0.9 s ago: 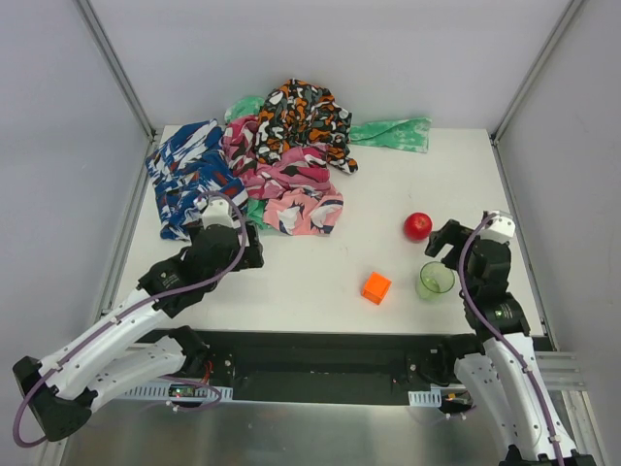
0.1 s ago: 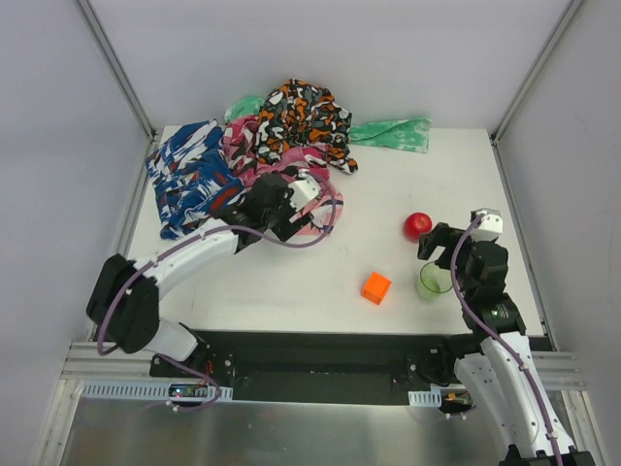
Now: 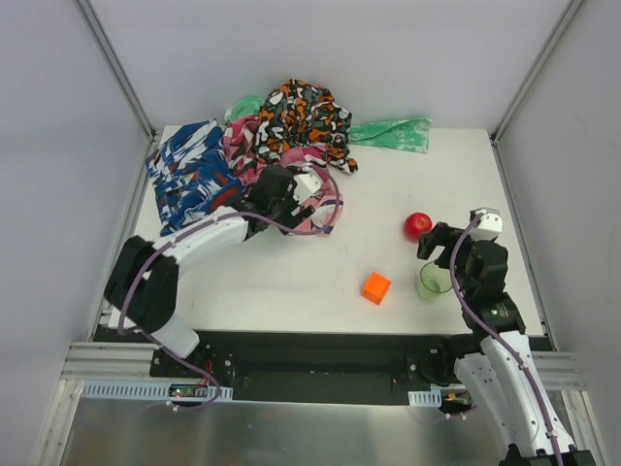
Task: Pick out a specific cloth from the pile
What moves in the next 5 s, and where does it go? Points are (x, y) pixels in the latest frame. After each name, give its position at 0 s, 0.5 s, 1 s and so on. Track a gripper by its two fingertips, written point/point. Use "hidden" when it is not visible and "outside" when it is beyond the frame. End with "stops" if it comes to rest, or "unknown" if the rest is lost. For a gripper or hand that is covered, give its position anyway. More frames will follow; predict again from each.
black cloth: hidden hidden hidden hidden (256, 175) (255, 175) (253, 175) (269, 180) (315, 136) (398, 100) (462, 136)
magenta camouflage cloth: (272, 160) (271, 158) (267, 151) (251, 111) (246, 89) (250, 90) (250, 93) (245, 106) (249, 116) (251, 126) (246, 134)
light pink patterned cloth: (304, 211) (308, 209) (306, 201) (278, 158) (263, 135) (264, 136) (264, 138) (264, 155) (264, 168) (267, 176) (268, 180)
blue patterned cloth: (192, 178) (192, 178) (190, 177) (185, 181) (182, 183) (182, 183) (182, 184) (177, 188) stops
left gripper: (294, 189)/(314, 211) (291, 197)/(306, 208) (288, 177)/(297, 183) (254, 120)/(264, 123) (235, 90)/(246, 92) (232, 94)/(242, 96) (229, 97)/(240, 99) (230, 116)/(242, 118) (230, 140)/(242, 138) (224, 147)/(239, 160) (213, 160)/(233, 193)
right gripper: (420, 256)/(439, 266) (418, 256)/(437, 265) (414, 257)/(434, 265) (346, 229)/(368, 234) (282, 201)/(302, 207) (247, 185)/(262, 198) (251, 182)/(259, 191) (259, 137)/(268, 147) (313, 67)/(322, 85) (410, 32)/(416, 55) (474, 85)/(477, 102)

